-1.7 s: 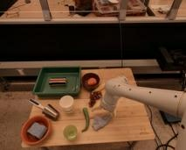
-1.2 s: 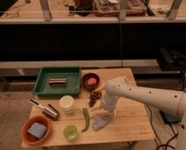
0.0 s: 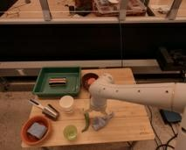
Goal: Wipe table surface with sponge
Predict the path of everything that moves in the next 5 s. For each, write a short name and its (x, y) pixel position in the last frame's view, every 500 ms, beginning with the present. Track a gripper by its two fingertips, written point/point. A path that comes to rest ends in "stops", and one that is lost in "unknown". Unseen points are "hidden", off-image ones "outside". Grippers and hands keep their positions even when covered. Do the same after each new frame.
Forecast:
robot's right gripper: (105, 115)/(84, 112) (84, 115)/(61, 120) (60, 119)/(35, 132) (34, 125)/(13, 146) (28, 122)/(8, 143) (31, 121)/(11, 143) (42, 122)/(23, 142) (43, 120)/(24, 139) (43, 121)/(24, 140) (44, 120)/(26, 140) (44, 121)/(26, 140)

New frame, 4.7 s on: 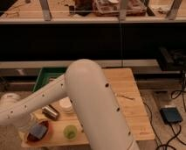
blue-gray sponge: (37, 131) (37, 131) (37, 131) (39, 130) (39, 129) (43, 128) (55, 122) (73, 122) (86, 124) (90, 120) (101, 112)
robot's right gripper: (44, 120)/(26, 140) (44, 120)/(26, 139) (43, 122)/(29, 137) (43, 123)/(30, 136) (42, 122)/(30, 134) (45, 122)/(36, 130) (55, 115)/(46, 123) (75, 114)/(66, 120) (88, 117)/(80, 120) (89, 116)/(80, 119) (104, 106)/(95, 108)

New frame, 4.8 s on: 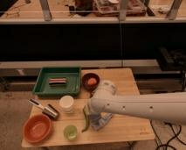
blue-gray sponge: (94, 114) (112, 110) (122, 113) (122, 121) (128, 125) (133, 121) (132, 114) (130, 113) (128, 113) (126, 113) (126, 113)
robot's right gripper: (96, 109)/(87, 112) (115, 104)/(107, 106) (127, 111)/(119, 111) (124, 117)/(116, 117) (131, 123)/(123, 123) (138, 120)/(130, 119) (135, 111)/(127, 110) (133, 111)/(125, 110) (131, 111)/(124, 110) (128, 112)/(120, 111) (128, 112)/(120, 112)

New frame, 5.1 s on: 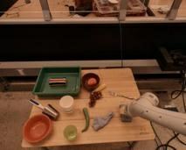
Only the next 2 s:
blue-gray sponge: (126, 113) (126, 113) (126, 114) (122, 116) (122, 119)
robot's right gripper: (128, 112)/(120, 112) (128, 112)/(120, 112) (128, 112)/(121, 112) (125, 113)/(117, 113) (125, 118)/(118, 118)

